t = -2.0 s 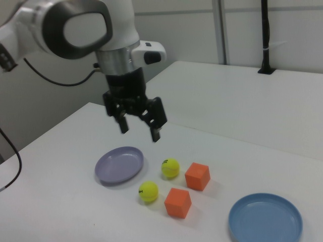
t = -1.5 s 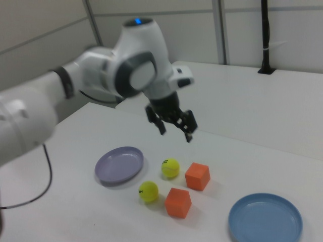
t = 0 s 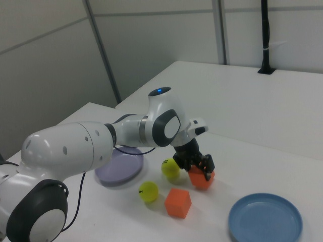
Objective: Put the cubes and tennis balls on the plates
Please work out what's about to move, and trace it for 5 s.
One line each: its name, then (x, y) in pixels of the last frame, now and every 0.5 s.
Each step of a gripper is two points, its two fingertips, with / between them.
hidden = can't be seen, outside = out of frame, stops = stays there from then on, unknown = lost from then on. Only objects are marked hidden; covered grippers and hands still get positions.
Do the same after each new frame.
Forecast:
orange cube: (201, 176) (222, 194) (243, 211) (255, 220) stops
orange cube: (178, 203) (178, 203) (178, 203) (178, 203) (178, 203) (183, 201) (208, 188) (229, 184) (246, 190) (264, 196) (270, 199)
gripper: (209, 180)/(195, 178) (253, 181)/(237, 177) (267, 207)/(245, 200) (248, 181)/(223, 176) (191, 181)/(168, 179) (193, 201)/(170, 202) (198, 200)/(183, 200) (264, 182)/(248, 179) (281, 198)/(262, 193) (256, 162)/(233, 155) (190, 142)/(171, 139)

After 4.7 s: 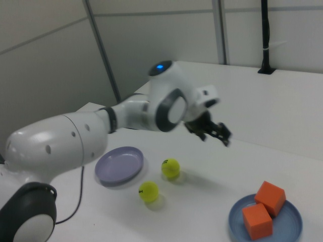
yellow tennis ball: (171, 168) (170, 168) (170, 168) (170, 167) (139, 149) (116, 157) (103, 162) stops
yellow tennis ball: (148, 192) (148, 192) (148, 192) (148, 192) (148, 192) (148, 192) (148, 192) (148, 193) (149, 199) (141, 172) (131, 163)
gripper: (228, 144)/(206, 140) (179, 148)/(160, 145) (178, 163)/(160, 163) (178, 167)/(165, 167) (148, 149)/(135, 149) (131, 154)/(114, 153) (141, 162)/(124, 166) (154, 187)/(136, 192) (160, 197)/(148, 200) (158, 180)/(146, 183) (134, 149)/(123, 150)

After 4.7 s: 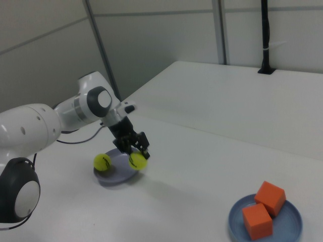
yellow tennis ball: (138, 160) (127, 165) (116, 170) (111, 172) stops
gripper: (149, 159)/(137, 161) (126, 152)/(115, 153) (127, 145)/(111, 145) (139, 125)/(120, 125) (169, 128)/(147, 126) (179, 135)/(156, 127) (168, 133)/(146, 124) (109, 122)/(89, 112) (58, 130)/(41, 117) (57, 135)/(39, 122) (52, 131)/(33, 118)

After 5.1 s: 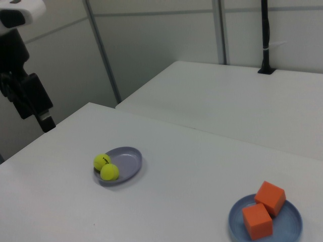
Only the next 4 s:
gripper: (50, 129)/(30, 117) (46, 125)/(22, 117) (51, 127)/(27, 119) (58, 132)/(34, 122) (63, 136)/(38, 124) (65, 135)/(41, 122) (64, 134)/(39, 121) (64, 134)/(39, 121) (66, 137)/(42, 122)

